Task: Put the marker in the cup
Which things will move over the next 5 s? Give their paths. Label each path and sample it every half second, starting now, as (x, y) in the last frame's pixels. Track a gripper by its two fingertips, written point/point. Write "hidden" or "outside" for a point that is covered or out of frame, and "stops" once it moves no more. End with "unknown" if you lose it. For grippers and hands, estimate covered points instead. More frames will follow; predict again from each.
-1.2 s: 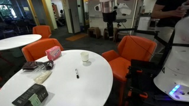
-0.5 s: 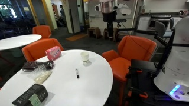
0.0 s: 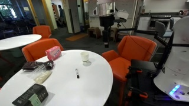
black and white marker: (77, 73) (77, 73) (77, 73) (77, 73) (77, 73) (77, 73) (77, 73) (78, 71) (82, 63) (86, 56) (86, 52)
gripper: (108, 41)/(106, 47) (97, 48)/(89, 52) (92, 56)/(81, 59) (86, 62)/(76, 66) (84, 68)/(74, 72) (83, 72)/(73, 75) (81, 74)/(74, 76) (79, 75)/(77, 76) (80, 71)/(78, 72) (87, 60)/(85, 60) (88, 52)/(86, 52)

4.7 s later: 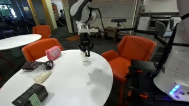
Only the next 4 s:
black and white marker: (87, 53) (86, 52) (85, 51) (85, 53) (85, 54) (84, 55) (84, 57) stops
gripper: (89, 57)/(87, 57) (88, 51)/(86, 51) (86, 51)/(84, 51) (86, 53)/(84, 53) (86, 53)/(84, 53) (88, 53)/(82, 51) (88, 50)/(80, 48) (89, 48)/(81, 48) (91, 47)/(83, 48)

